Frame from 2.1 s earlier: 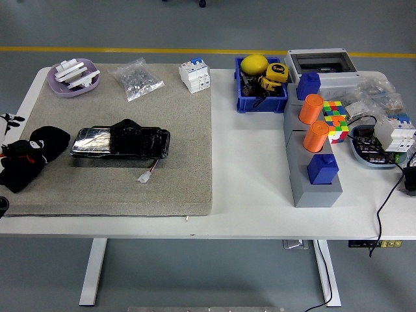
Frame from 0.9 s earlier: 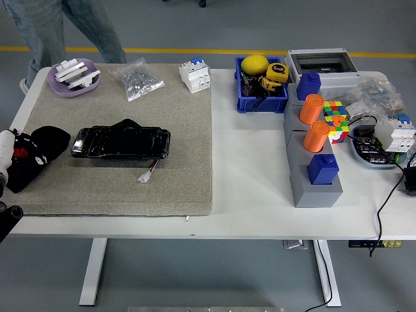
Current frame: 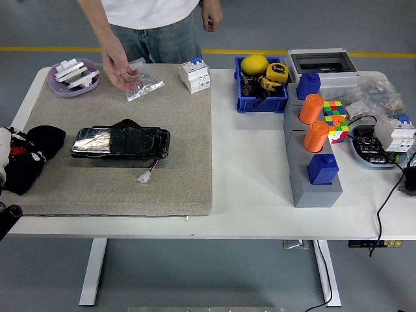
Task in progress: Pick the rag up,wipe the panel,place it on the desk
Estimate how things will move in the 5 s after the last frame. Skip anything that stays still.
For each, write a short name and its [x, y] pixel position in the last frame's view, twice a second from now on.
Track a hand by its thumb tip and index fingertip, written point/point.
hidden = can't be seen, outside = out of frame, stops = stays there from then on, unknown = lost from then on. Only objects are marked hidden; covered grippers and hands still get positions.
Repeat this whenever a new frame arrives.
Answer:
black rag with red patch: [31, 157] [27, 157] [31, 149] [41, 138] [57, 144] [73, 149] [94, 150] [117, 155] [137, 160] [139, 160] [120, 155]
left white and black robot hand: [42, 157]/[34, 144] [37, 157]/[30, 144] [41, 149]/[35, 137] [50, 138]/[44, 126] [67, 144]/[61, 132] [83, 149]/[77, 135] [103, 152]/[97, 137] [125, 158]/[119, 141] [146, 165]/[142, 146] [149, 165]/[145, 145] [129, 159]/[124, 140]
human hand on the left: [136, 72]/[138, 88] [127, 123]/[122, 122] [124, 127]/[120, 124] stops
human hand on the right: [206, 29]/[211, 31] [231, 31]/[236, 31] [220, 33]/[224, 34] stops

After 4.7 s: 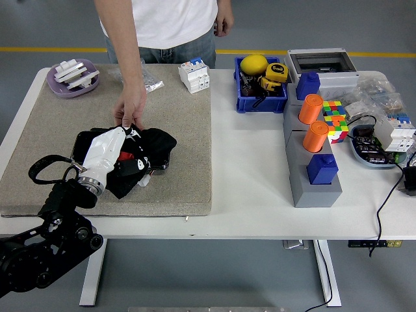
black rag with red patch: [136, 159] [110, 152] [87, 147] [74, 146] [86, 146] [110, 149] [134, 155] [142, 158] [121, 152] [95, 147] [81, 144]
left white and black robot hand: [146, 163]/[142, 144] [118, 155]/[112, 138] [95, 149]/[88, 134] [82, 147]/[76, 132] [94, 149]/[88, 133] [118, 152]/[113, 136] [142, 161]/[139, 142] [151, 165]/[149, 145] [128, 156]/[124, 137] [103, 150]/[97, 133] [89, 146]/[83, 131]

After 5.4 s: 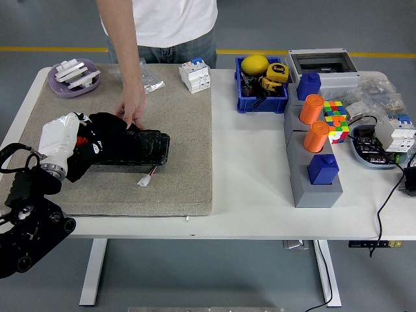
black rag with red patch: [93, 146] [125, 152] [140, 159] [129, 156] [99, 149] [74, 148] [50, 144] [28, 150] [29, 155] [34, 156] [35, 156]
left white and black robot hand: [101, 148]/[96, 132] [133, 158]/[130, 139] [148, 166]/[146, 146] [137, 162]/[134, 143] [107, 153]/[100, 136] [82, 150]/[75, 135] [58, 146]/[52, 130] [38, 151]/[30, 136] [40, 156]/[31, 142] [47, 158]/[36, 142] [49, 152]/[33, 132]
human hand on the right: outside outside [234, 32]/[240, 30] [228, 35]/[234, 34] [228, 35]/[234, 33] [228, 35]/[233, 34] [227, 36]/[233, 34] [221, 31]/[227, 30] [172, 35]/[178, 34] outside outside

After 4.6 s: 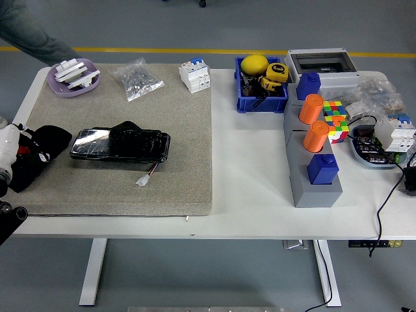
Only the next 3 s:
left white and black robot hand: [48, 159]/[37, 141] [49, 150]/[32, 129] [44, 135]/[25, 115] [45, 91]/[31, 81] [32, 62]/[31, 60] [34, 62]/[34, 58] [38, 69]/[38, 65]

